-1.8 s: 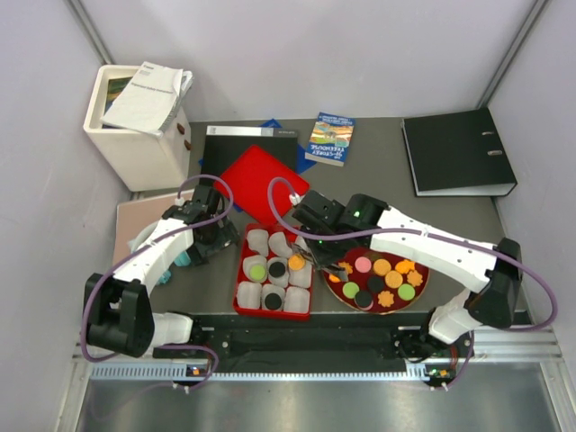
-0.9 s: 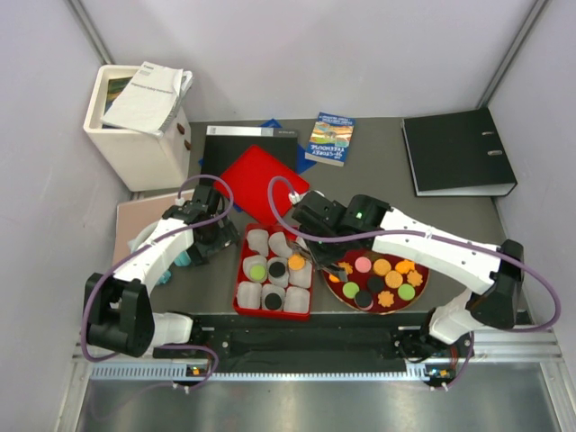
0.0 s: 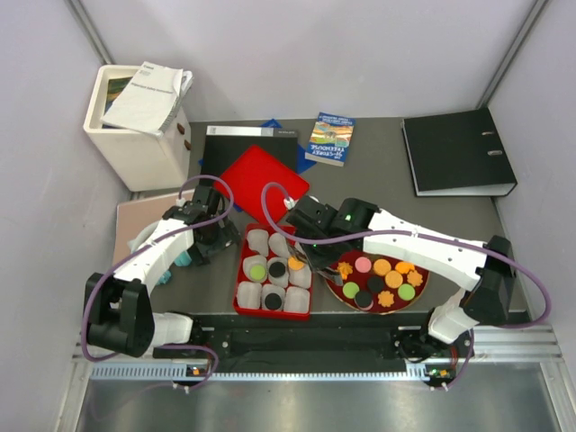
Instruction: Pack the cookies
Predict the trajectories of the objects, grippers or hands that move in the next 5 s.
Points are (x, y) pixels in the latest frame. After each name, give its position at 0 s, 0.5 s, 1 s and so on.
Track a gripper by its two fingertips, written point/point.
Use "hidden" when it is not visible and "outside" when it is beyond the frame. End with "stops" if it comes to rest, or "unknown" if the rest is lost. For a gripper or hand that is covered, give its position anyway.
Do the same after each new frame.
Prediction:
robot's right gripper: (313, 268)/(317, 266) (317, 272)/(321, 270) (316, 270)/(330, 263) (314, 271)/(327, 264) (316, 273)/(323, 268) (312, 270)/(323, 264) (311, 271)/(320, 266) (313, 269)/(320, 265) (316, 265)/(321, 262) (321, 264)/(327, 261) (323, 270)/(327, 267)

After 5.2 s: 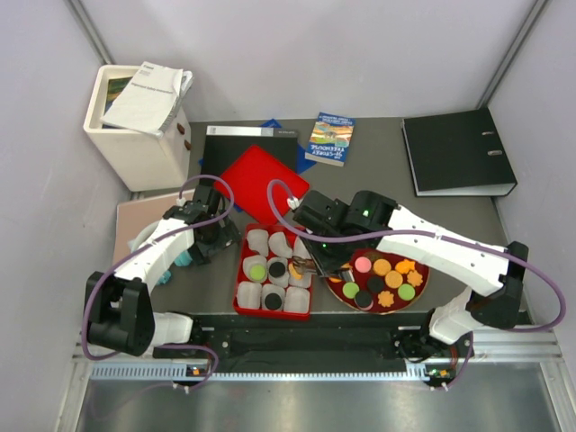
round orange cookie: (296, 270) (295, 275) (299, 278) (304, 278) stops
metal tongs: (322, 270) (320, 272) (320, 273) (320, 272) (322, 262) (321, 274) (328, 260) (373, 208) (384, 166) (372, 155) (375, 162)
robot's left gripper: (210, 260)/(237, 244) (210, 260)/(237, 244) (210, 260)/(237, 244) (210, 260)/(237, 244) (210, 260)/(237, 244) (210, 261)/(237, 245) (210, 261)/(237, 245) (211, 262)/(238, 246) (217, 255)/(243, 240) (207, 247)/(232, 230) (213, 240)/(237, 223)
robot's right gripper: (321, 272)/(326, 269) (319, 276)/(323, 273) (318, 278)/(326, 273) (317, 276)/(330, 268) (322, 266)/(326, 264) (323, 279)/(326, 276) (316, 268)/(320, 266) (375, 211)/(379, 211) (371, 159)/(375, 160) (365, 160)/(377, 165) (361, 157)/(386, 168)

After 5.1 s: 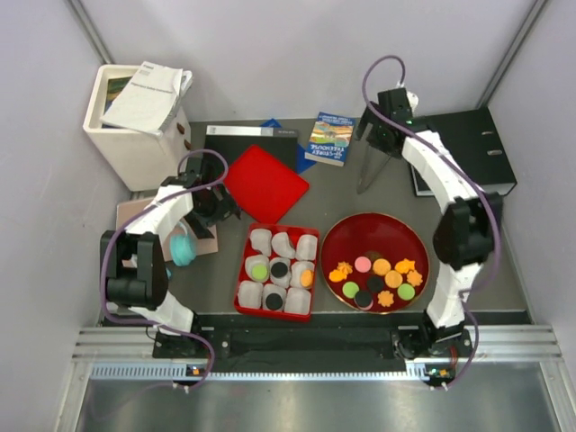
flat red lid: (262, 185) (262, 185) (262, 185) (262, 186) (273, 179) (290, 165) (300, 163) (307, 166) (313, 166) (327, 159) (336, 157)
robot's left gripper: (214, 236)/(238, 219) (223, 206)/(243, 188) (226, 204)/(236, 195) (230, 200)/(230, 200) (228, 176)/(228, 176) (248, 159)/(248, 159) (264, 162)/(264, 162) (267, 164)/(267, 164) (263, 167)/(270, 160) (238, 178)/(254, 160) (232, 181)/(251, 160)
robot's right gripper: (357, 140)/(384, 152) (323, 209)/(350, 212) (322, 205)/(348, 207) (331, 217)/(358, 220) (332, 213)/(360, 215) (327, 181)/(351, 186) (336, 165)/(359, 172) (323, 166)/(331, 169) (329, 167)/(330, 167) (341, 160)/(343, 160) (344, 187)/(345, 186)

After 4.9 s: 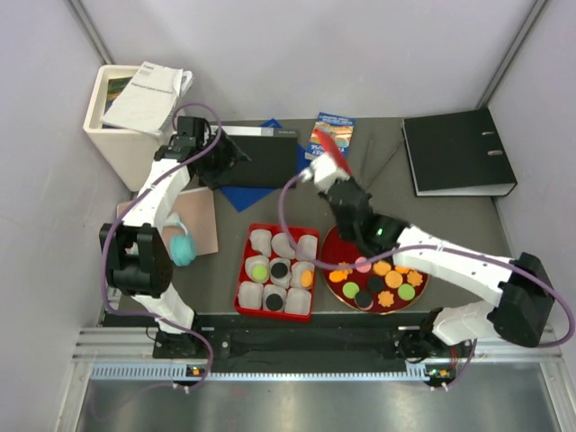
flat red lid: (335, 157) (346, 160) (342, 209) (338, 217) (332, 214) (328, 209) (324, 198) (313, 174) (309, 163) (325, 195) (349, 234)
robot's left gripper: (230, 181)/(249, 160) (245, 171)/(262, 150) (274, 169)/(284, 149) (286, 194)/(300, 178) (285, 210)/(300, 195) (298, 206)/(303, 200) (303, 203)/(304, 201) (273, 148)/(273, 145) (272, 164)/(273, 162) (277, 181)/(278, 179) (323, 214)/(324, 213)
robot's right gripper: (349, 178)/(350, 177) (364, 186)/(366, 185) (354, 221)/(355, 220) (348, 224)/(348, 222) (343, 221)/(344, 220) (336, 223)/(337, 221) (331, 235)/(338, 219) (338, 248)/(355, 217) (362, 213)/(393, 200) (381, 177)/(413, 184) (374, 178)/(392, 192)

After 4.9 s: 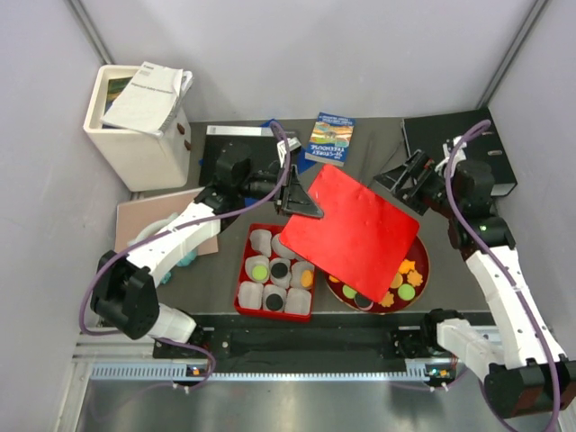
flat red lid: (349, 232) (348, 243) (350, 233) (339, 224) (332, 221) (331, 227) (328, 227) (313, 235) (310, 243) (296, 256) (293, 259)
robot's left gripper: (323, 213)/(323, 212) (323, 220)/(323, 219) (325, 208)/(325, 207) (323, 191)/(322, 189) (319, 187)/(318, 186) (309, 155)/(300, 136) (252, 174)/(263, 151) (221, 236)/(238, 220) (226, 262)/(229, 259) (230, 262)/(233, 259) (232, 261)/(235, 259)
robot's right gripper: (375, 177)/(393, 191) (369, 194)/(383, 200) (362, 187)/(369, 189) (358, 202)/(362, 201) (356, 205)/(356, 205) (352, 212)/(352, 212) (355, 211)/(356, 211) (335, 225)/(335, 225) (332, 236)/(333, 236) (318, 248)/(319, 249) (311, 254)/(320, 260)

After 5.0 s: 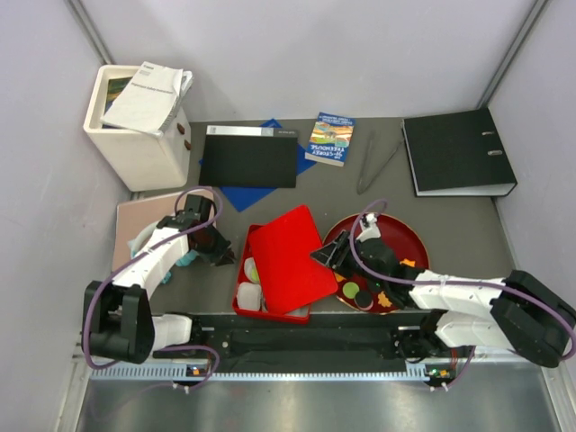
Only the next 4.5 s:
flat red lid: (292, 259) (293, 260) (293, 261) (299, 261) (293, 259) (287, 259) (282, 258) stops
robot's left gripper: (233, 261)/(235, 259) (234, 263)/(236, 261) (235, 264)/(237, 262) (236, 265)/(238, 263) (240, 263)/(240, 263) (241, 261)/(242, 261) (242, 259)/(242, 259) (224, 250)/(225, 249) (203, 248)/(203, 247) (210, 268)/(210, 268)
robot's right gripper: (311, 254)/(321, 260) (325, 262)/(327, 263) (324, 263)/(324, 263) (332, 273)/(339, 276) (322, 274)/(327, 276) (314, 276)/(318, 277) (309, 279)/(313, 280) (309, 242)/(317, 242) (320, 188)/(322, 189) (318, 200)/(318, 200)

